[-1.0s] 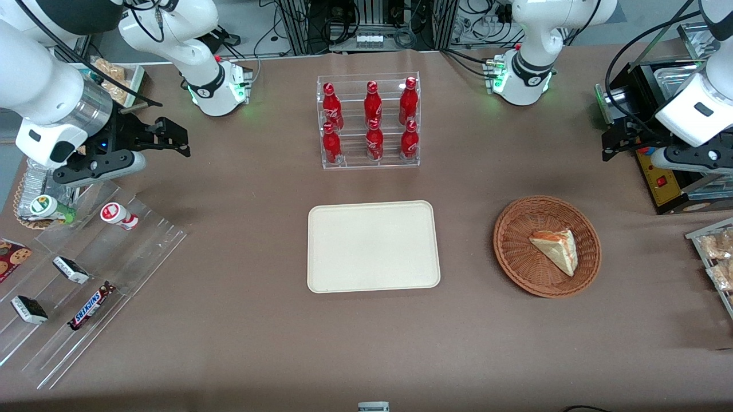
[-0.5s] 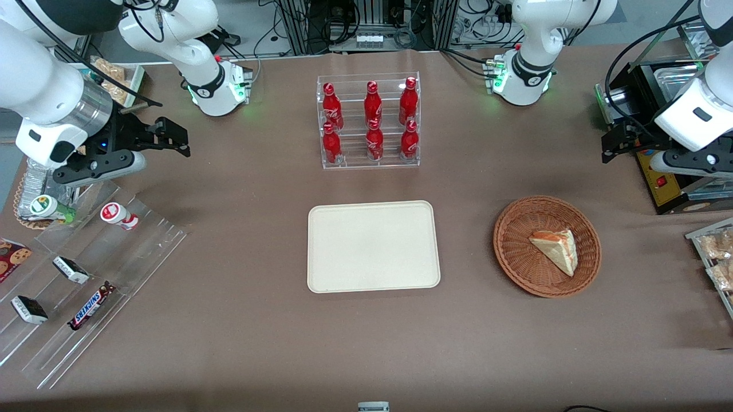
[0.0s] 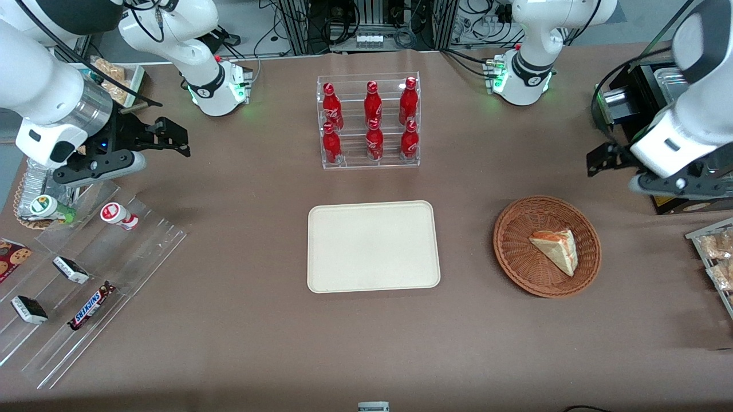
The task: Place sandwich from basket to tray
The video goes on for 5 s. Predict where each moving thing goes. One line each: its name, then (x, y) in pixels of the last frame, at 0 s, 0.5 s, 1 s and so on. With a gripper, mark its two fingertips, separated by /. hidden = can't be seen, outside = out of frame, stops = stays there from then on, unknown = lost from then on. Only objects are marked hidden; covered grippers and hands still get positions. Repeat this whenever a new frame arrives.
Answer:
triangular wrapped sandwich: (557, 250) (557, 250) (557, 250) (557, 250) (548, 250) (492, 257) (411, 261) (376, 253) (370, 252) stops
gripper: (591, 173)/(636, 177) (562, 213)/(599, 216) (557, 240)/(583, 226) (553, 255)/(563, 230) (547, 251)/(553, 240) (487, 256)/(495, 251) (400, 247)/(406, 246) (369, 239)/(374, 238) (362, 242)/(387, 237) (431, 217)/(472, 210) (527, 214)/(570, 209)

